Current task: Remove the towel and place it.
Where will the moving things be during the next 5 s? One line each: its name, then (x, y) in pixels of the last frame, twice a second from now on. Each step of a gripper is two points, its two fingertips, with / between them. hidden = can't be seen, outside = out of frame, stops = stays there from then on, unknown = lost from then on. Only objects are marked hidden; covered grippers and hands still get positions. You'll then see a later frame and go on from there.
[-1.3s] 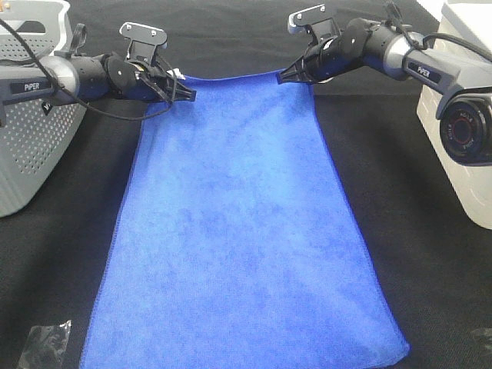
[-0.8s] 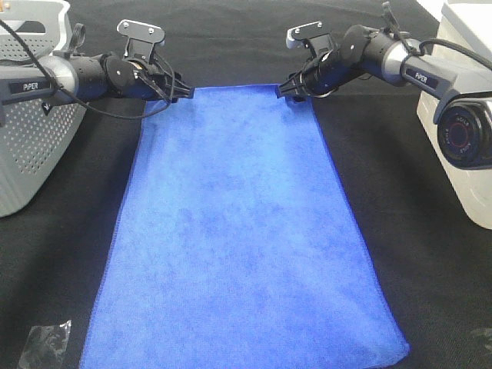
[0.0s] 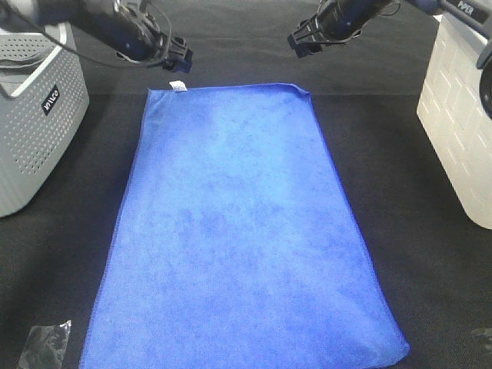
left gripper: (184, 71)/(169, 69) (152, 60)/(110, 51) (123, 34)/(77, 22) (122, 27)/(75, 15) (123, 27)/(76, 16) (126, 28)/(79, 17) (126, 28)/(80, 18) (126, 28)/(80, 18) (126, 28)/(80, 18) outside outside
right gripper: (298, 56)/(303, 57) (293, 65)/(301, 67) (285, 84)/(297, 85) (288, 96)/(297, 98) (294, 97)/(300, 99) (297, 93)/(301, 95) (296, 91)/(306, 93) (291, 63)/(302, 64) (320, 25)/(361, 21) outside outside

